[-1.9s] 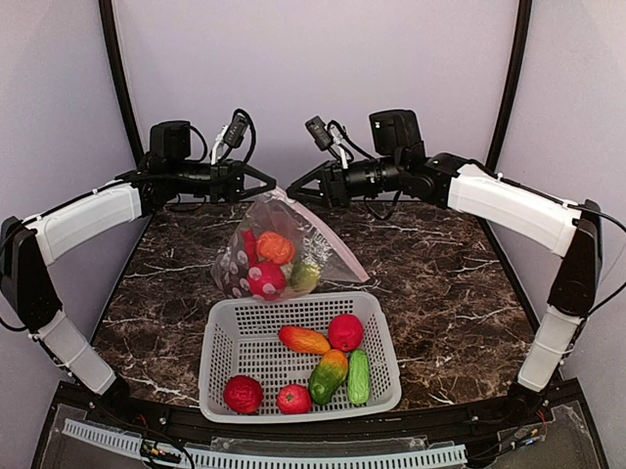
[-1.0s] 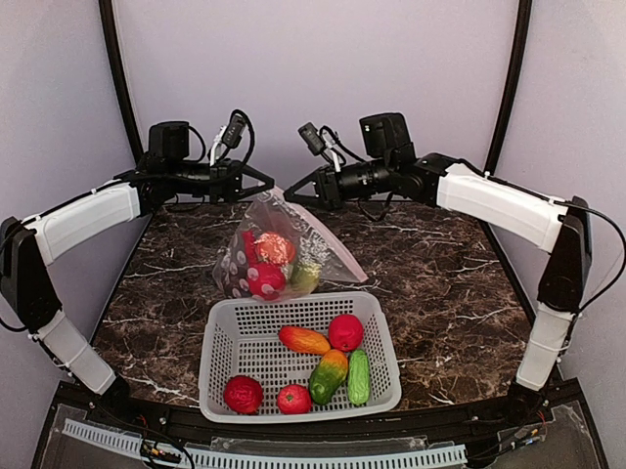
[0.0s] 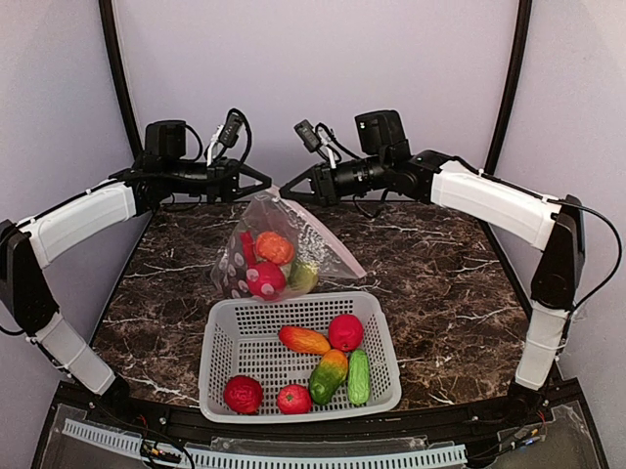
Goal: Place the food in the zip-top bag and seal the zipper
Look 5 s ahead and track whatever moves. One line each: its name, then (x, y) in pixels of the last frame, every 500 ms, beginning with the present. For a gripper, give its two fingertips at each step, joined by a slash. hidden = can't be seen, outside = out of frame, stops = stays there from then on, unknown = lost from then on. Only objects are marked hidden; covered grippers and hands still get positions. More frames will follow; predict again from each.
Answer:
left gripper: (271, 181)/(271, 185) (271, 180)/(271, 184) (271, 179)/(271, 183) (271, 179)/(271, 183) (271, 180)/(271, 184) (272, 181)/(272, 185) (272, 183)/(272, 187) (270, 190)/(270, 193) (269, 195)/(269, 199) stops

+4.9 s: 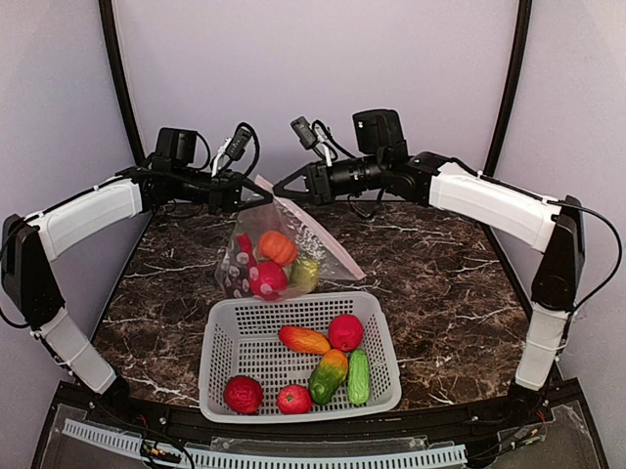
left gripper: (273, 196)/(273, 200) (267, 189)/(267, 193) (260, 181)/(260, 185) (261, 181)/(261, 185) (261, 182)/(261, 186) (263, 183)/(263, 187) (264, 184)/(264, 188) (264, 185)/(264, 189) (265, 189)/(265, 193) stops
right gripper: (273, 188)/(273, 191) (272, 186)/(272, 190) (271, 185)/(271, 189) (273, 187)/(273, 191) (275, 190)/(275, 193) (274, 187)/(274, 191) (274, 186)/(274, 190) (274, 187)/(274, 191) (278, 192)/(278, 196) (284, 198)/(284, 202) (287, 200)/(287, 204)

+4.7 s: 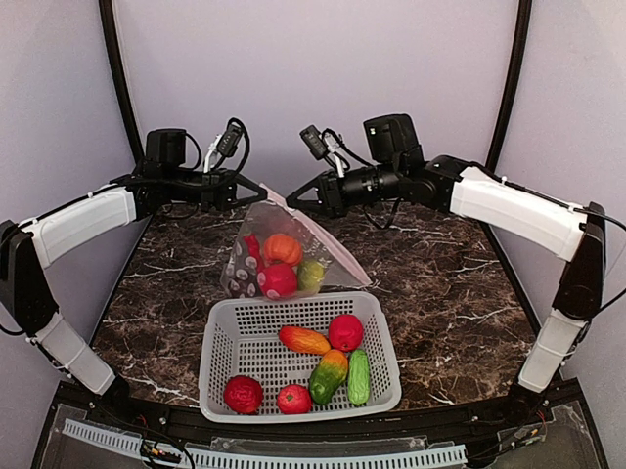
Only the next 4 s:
clear zip-top bag with food: (285, 251) (288, 251) (273, 243) (272, 241) (263, 238) (262, 237) (262, 236) (265, 234) (273, 240)
left gripper: (267, 192)/(267, 196) (268, 193)/(268, 197) (253, 178)/(253, 182) (249, 176)/(249, 180) (239, 172)/(239, 176) (234, 169)/(234, 173) (232, 169)/(232, 173) (228, 167)/(228, 171) (217, 168)/(217, 172)
right gripper: (286, 199)/(286, 203) (288, 200)/(288, 204) (309, 219)/(310, 223) (316, 227)/(317, 230) (323, 234)/(324, 238) (328, 234)/(329, 237) (328, 229)/(329, 233) (328, 219)/(329, 223) (348, 205)/(349, 208)

